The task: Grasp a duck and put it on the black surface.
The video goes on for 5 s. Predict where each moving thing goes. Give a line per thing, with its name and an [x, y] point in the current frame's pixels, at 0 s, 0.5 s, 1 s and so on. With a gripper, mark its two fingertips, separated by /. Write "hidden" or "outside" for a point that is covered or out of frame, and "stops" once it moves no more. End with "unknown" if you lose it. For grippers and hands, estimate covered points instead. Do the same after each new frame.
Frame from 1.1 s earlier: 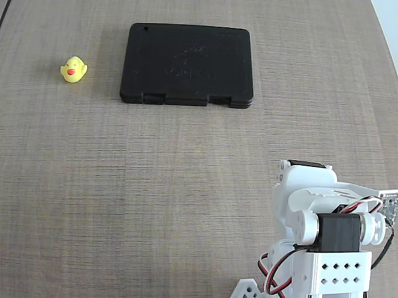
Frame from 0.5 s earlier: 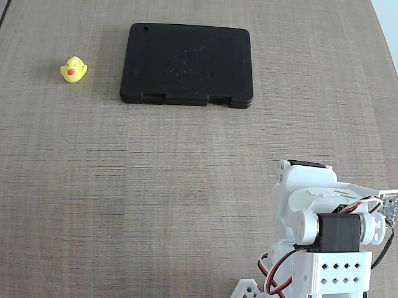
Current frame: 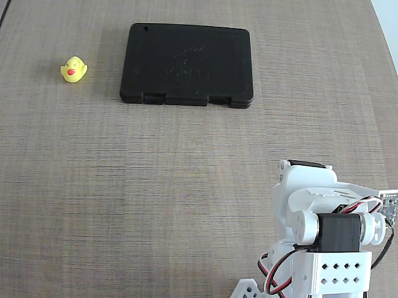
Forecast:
gripper: [282, 183]/[282, 183] [271, 134]/[271, 134] [177, 87]/[168, 57] [93, 91]/[76, 60] [65, 94]/[47, 67] [95, 75]/[81, 47] [85, 82]/[70, 55] [82, 79]/[68, 52] [78, 73]/[76, 68] [88, 47]/[86, 42] [193, 12]/[192, 8]

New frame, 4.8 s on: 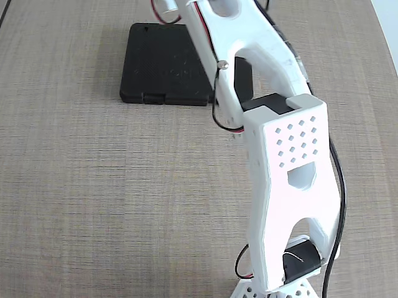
yellow rubber duck: hidden [205, 42] [202, 36] [191, 39] [187, 41] [187, 46] stops
gripper: outside [208, 51]/[208, 46] [199, 42]/[198, 37] [191, 43]/[190, 39] [188, 42]/[188, 38] [188, 55]/[187, 49] [189, 63]/[184, 34] [244, 53]/[243, 20] [275, 113]/[275, 111] [286, 139]/[286, 139] [285, 146]/[285, 146]

